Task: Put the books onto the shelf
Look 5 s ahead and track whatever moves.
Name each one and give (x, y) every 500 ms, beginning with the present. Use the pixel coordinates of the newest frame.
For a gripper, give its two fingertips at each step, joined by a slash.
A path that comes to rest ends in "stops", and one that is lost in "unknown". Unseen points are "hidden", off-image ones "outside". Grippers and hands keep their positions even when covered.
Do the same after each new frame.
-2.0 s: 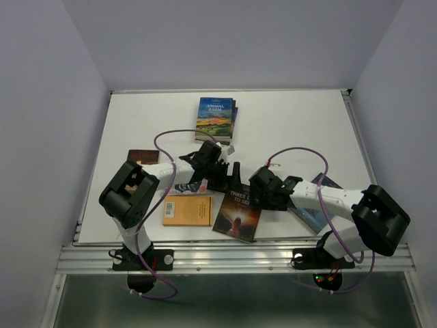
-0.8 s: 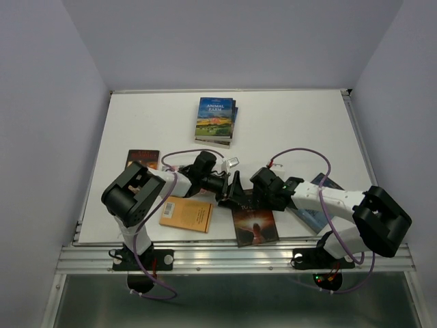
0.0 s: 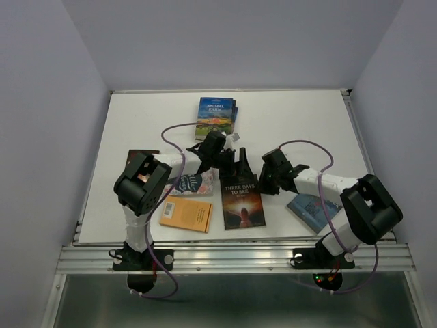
dark Three Days to See book: (242, 202) (255, 172) (257, 170) (257, 170) (257, 169) (263, 167) (262, 169) (262, 169) (262, 169) stops
robot's left gripper: (238, 179)/(253, 177) (253, 150)/(268, 150) (236, 151)/(253, 151) (234, 164)/(251, 162) (239, 167)/(254, 165) (244, 166)/(256, 161) (260, 154)/(269, 150) (251, 155)/(264, 152) (231, 156)/(248, 152) (241, 154)/(257, 150) (254, 160)/(265, 153)
robot's right gripper: (257, 191)/(262, 192) (272, 163)/(275, 165) (274, 164)/(286, 168) (270, 168)/(291, 171) (268, 168)/(289, 172) (268, 168)/(288, 173) (267, 168)/(287, 173) (267, 169)/(287, 174) (266, 169)/(287, 174) (266, 169)/(286, 174) (261, 169)/(280, 173)

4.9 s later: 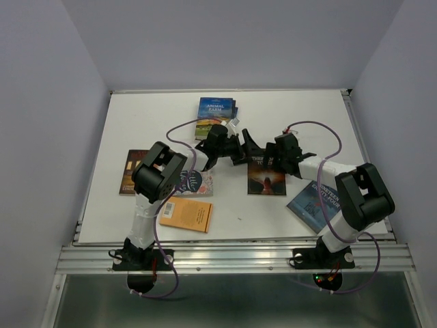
dark Three Days to See book: (266, 172) (255, 172) (256, 170) (256, 168) (257, 166) (259, 161) (256, 161) (251, 162) (244, 163) (241, 165) (241, 165)
robot's left gripper: (254, 160)/(265, 153) (247, 159)/(260, 152) (229, 157)/(246, 150) (228, 161)/(244, 155) (236, 159)/(251, 153) (241, 153)/(254, 145) (251, 148)/(262, 142) (253, 161)/(264, 157) (243, 163)/(256, 159) (237, 162)/(252, 159) (240, 162)/(241, 162)
robot's right gripper: (263, 169)/(282, 173) (256, 168)/(272, 172) (261, 169)/(276, 172) (266, 161)/(275, 162) (266, 163)/(274, 164) (266, 163)/(274, 164) (266, 164)/(273, 165) (261, 165)/(267, 167) (256, 168)/(262, 170) stops

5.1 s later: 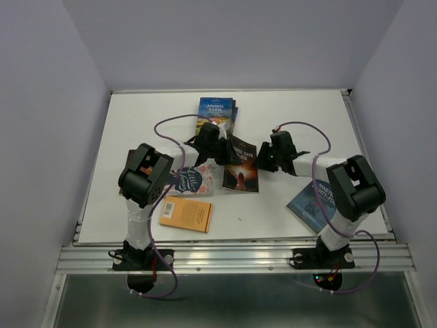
dark Three Days to See book: (241, 165) (242, 147) (220, 93) (216, 113) (216, 119) stops
blue Nineteen Eighty-Four book: (317, 204) (317, 204) (317, 204) (317, 204) (317, 204) (316, 202) (313, 197) (274, 192) (272, 193) (269, 192) (266, 193)
robot's left gripper: (240, 163)/(241, 163) (243, 145)/(244, 145) (220, 91)/(221, 91) (207, 109)/(218, 108) (188, 111)/(205, 110) (178, 114)/(197, 111) (196, 125)/(213, 123) (236, 147)/(250, 150) (248, 169)/(261, 171) (251, 175)/(263, 176) (252, 177)/(264, 178)
robot's right gripper: (255, 168)/(261, 169) (278, 169)/(287, 171) (282, 171)/(292, 173) (279, 171)/(291, 174) (274, 171)/(288, 174) (311, 174)/(330, 188) (322, 181)/(337, 199) (281, 172)/(295, 185) (279, 170)/(291, 183) (278, 169)/(288, 180) (276, 177)/(283, 184)

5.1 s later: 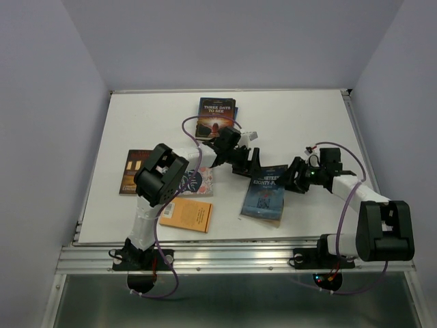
blue Nineteen Eighty-Four book: (265, 193) (266, 196) (266, 197) (265, 196) (264, 195) (263, 195) (252, 186) (248, 182) (248, 182) (249, 182) (253, 181)
robot's left gripper: (252, 176)/(264, 177) (254, 176)/(265, 177) (254, 176)/(266, 177) (250, 179)/(262, 180) (248, 182)/(260, 183) (249, 182)/(260, 183) (241, 177)/(253, 176) (230, 170)/(244, 170) (232, 172)/(246, 172) (236, 173)/(248, 171) (241, 169)/(251, 167)
robot's right gripper: (274, 181)/(281, 187) (278, 180)/(288, 185) (282, 183)/(298, 191) (279, 193)/(297, 199) (276, 192)/(286, 194) (273, 193)/(283, 196) (267, 186)/(277, 189) (261, 176)/(275, 179) (261, 177)/(270, 179) (261, 180)/(270, 183) (264, 179)/(272, 183)

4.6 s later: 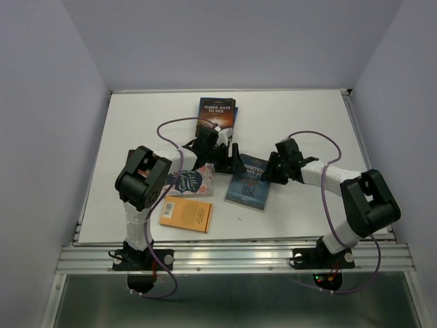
blue Nineteen Eighty-Four book: (249, 182) (254, 181) (258, 181) (255, 183) (253, 180) (249, 157) (236, 125) (220, 113) (216, 118) stops
robot's left gripper: (236, 172)/(248, 171) (242, 168)/(252, 166) (253, 166)/(258, 166) (254, 192)/(258, 192) (249, 190)/(253, 190) (251, 172)/(255, 173) (229, 105)/(232, 108) (218, 120)/(221, 121) (200, 110)/(213, 113) (197, 106)/(212, 109) (192, 112)/(209, 111)
robot's right gripper: (261, 180)/(269, 183) (264, 179)/(272, 183) (265, 179)/(272, 183) (263, 180)/(270, 183) (260, 178)/(269, 182) (273, 173)/(293, 182) (284, 168)/(305, 179) (281, 167)/(302, 178) (279, 167)/(300, 178) (276, 170)/(297, 179) (275, 173)/(297, 180)

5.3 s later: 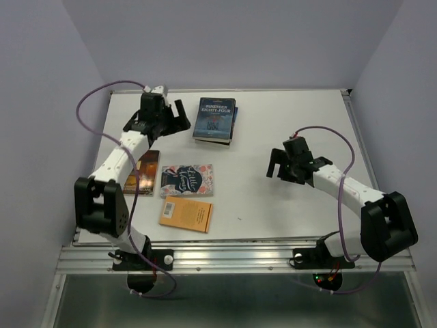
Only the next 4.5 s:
floral Little Women book: (187, 180) (190, 179) (203, 176) (236, 168) (238, 168) (238, 168) (244, 171) (250, 174) (251, 173) (253, 171)
robot's left gripper: (169, 130)/(189, 124) (158, 181)/(176, 169) (181, 185)/(198, 176) (228, 195)/(246, 196) (206, 159)/(227, 160) (213, 163)/(229, 164) (232, 180)/(246, 180) (232, 181)/(247, 181) (234, 176)/(248, 176) (241, 172)/(252, 170)
robot's right gripper: (268, 173)/(290, 178) (263, 176)/(284, 179) (264, 180)/(285, 183) (278, 174)/(299, 184) (273, 178)/(294, 186) (260, 180)/(279, 187) (257, 177)/(274, 185) (258, 177)/(270, 183) (258, 176)/(266, 180) (258, 176)/(266, 179)

